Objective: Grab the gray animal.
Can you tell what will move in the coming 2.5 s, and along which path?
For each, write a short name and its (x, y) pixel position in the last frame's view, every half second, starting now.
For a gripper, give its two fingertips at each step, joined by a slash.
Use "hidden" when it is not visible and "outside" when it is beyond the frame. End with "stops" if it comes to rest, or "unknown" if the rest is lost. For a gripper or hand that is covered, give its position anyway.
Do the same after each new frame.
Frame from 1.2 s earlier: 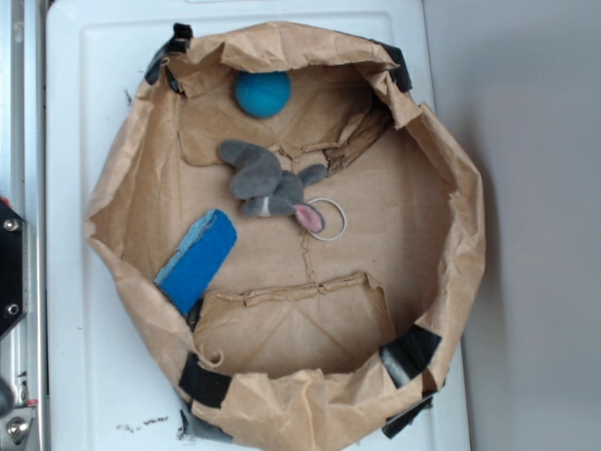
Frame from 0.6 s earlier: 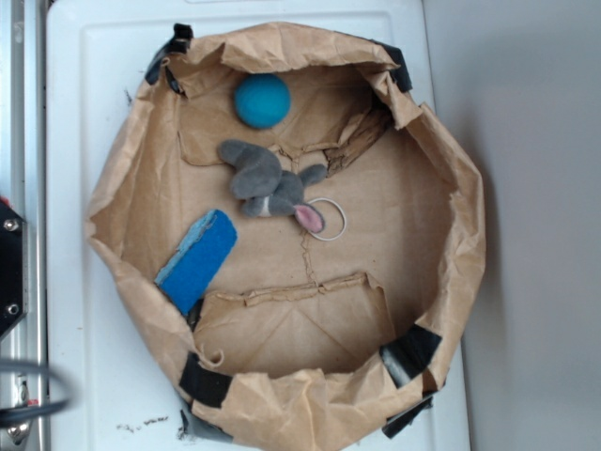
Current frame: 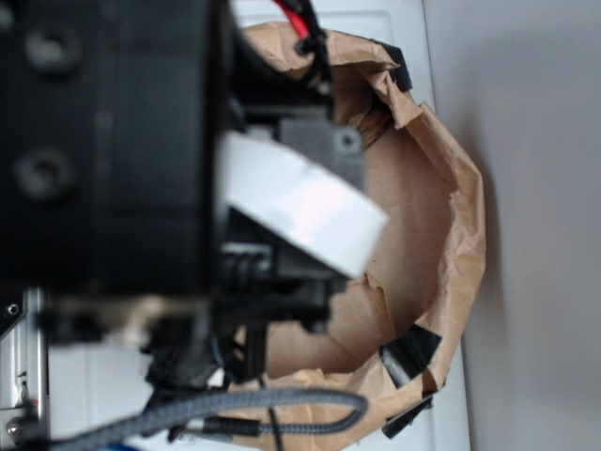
black robot gripper: (230, 132)/(193, 329) (283, 129)/(249, 298) (305, 139)/(276, 265) (282, 159)/(260, 248) (291, 174)/(276, 224) (286, 162)/(268, 230)

